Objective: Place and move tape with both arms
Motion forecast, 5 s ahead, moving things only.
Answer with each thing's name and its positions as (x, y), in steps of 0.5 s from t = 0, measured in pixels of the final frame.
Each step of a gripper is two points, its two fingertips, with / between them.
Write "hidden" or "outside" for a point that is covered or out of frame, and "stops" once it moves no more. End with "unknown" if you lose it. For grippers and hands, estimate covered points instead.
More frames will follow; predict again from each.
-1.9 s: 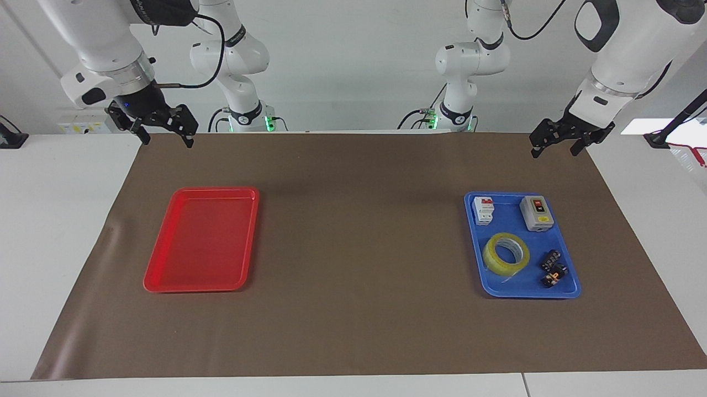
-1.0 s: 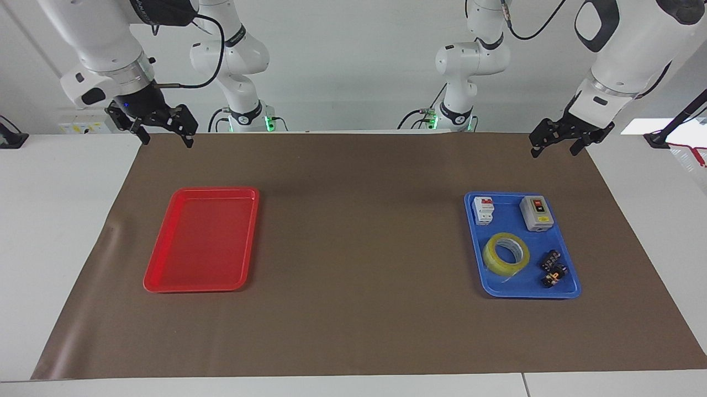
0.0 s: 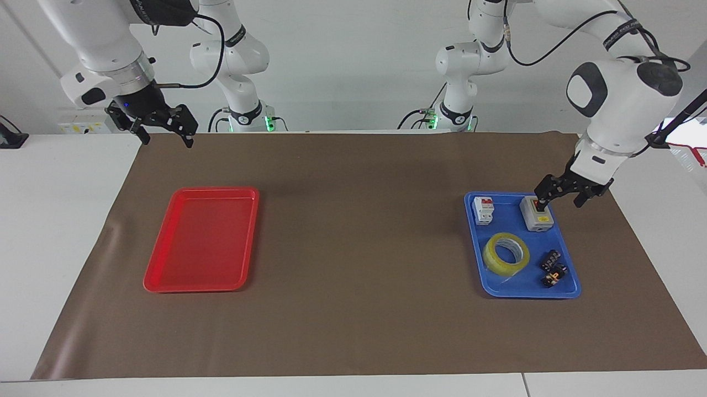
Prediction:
yellow tape roll: (506, 254) (506, 254) (506, 253) (508, 252) (497, 241) (448, 226) (389, 222) (370, 225) stops
robot's left gripper: (543, 207)/(578, 204) (528, 243)/(560, 240) (514, 253)/(544, 251) (517, 254)/(527, 253) (521, 241)/(528, 240) (458, 226)/(465, 224) (393, 219)/(399, 218) (378, 226)/(385, 225) (376, 227)/(389, 224) (379, 223)/(408, 216) (431, 226)/(461, 218)

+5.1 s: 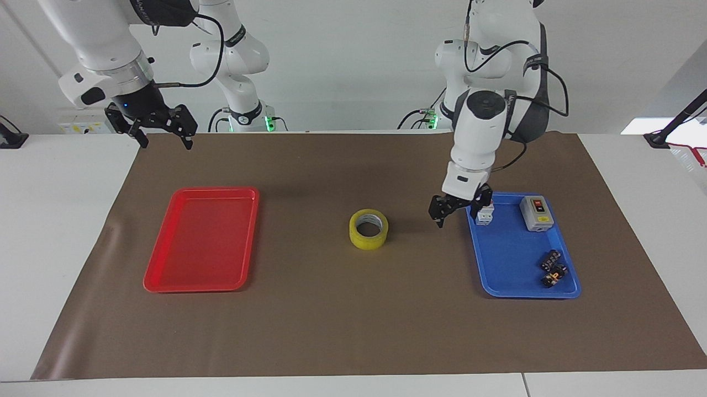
yellow tape roll: (368, 229) (368, 229) (368, 229) (368, 229) (368, 229) (368, 229) (365, 223) (354, 218) (282, 221) (222, 226) (203, 228)
robot's left gripper: (442, 225)/(473, 217) (506, 203)/(539, 197) (533, 182)/(569, 177) (536, 168)/(572, 163) (542, 166)/(578, 162) (542, 161)/(578, 158) stops
robot's right gripper: (147, 145)/(188, 146) (178, 143)/(220, 141) (292, 181)/(329, 175) (342, 222)/(373, 212) (342, 234)/(369, 223) (338, 237)/(363, 226) (347, 235)/(354, 232) (332, 228)/(339, 226) (258, 226)/(266, 224) (198, 239)/(206, 237) (183, 237)/(191, 234)

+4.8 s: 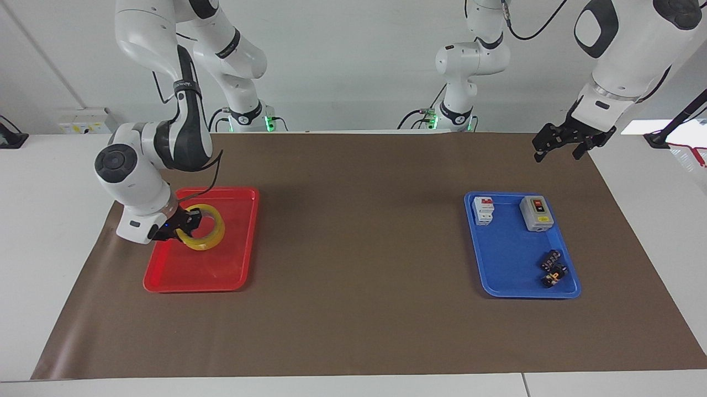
robot's right gripper: (182, 239)/(189, 236) (191, 241)/(198, 238) (193, 243)/(205, 237) (173, 233)/(209, 227) (148, 185)/(188, 187) (128, 140)/(169, 146) (126, 138)/(166, 145) (132, 135)/(171, 141) (142, 132)/(182, 137) (148, 135)/(189, 139) (148, 136)/(189, 139)

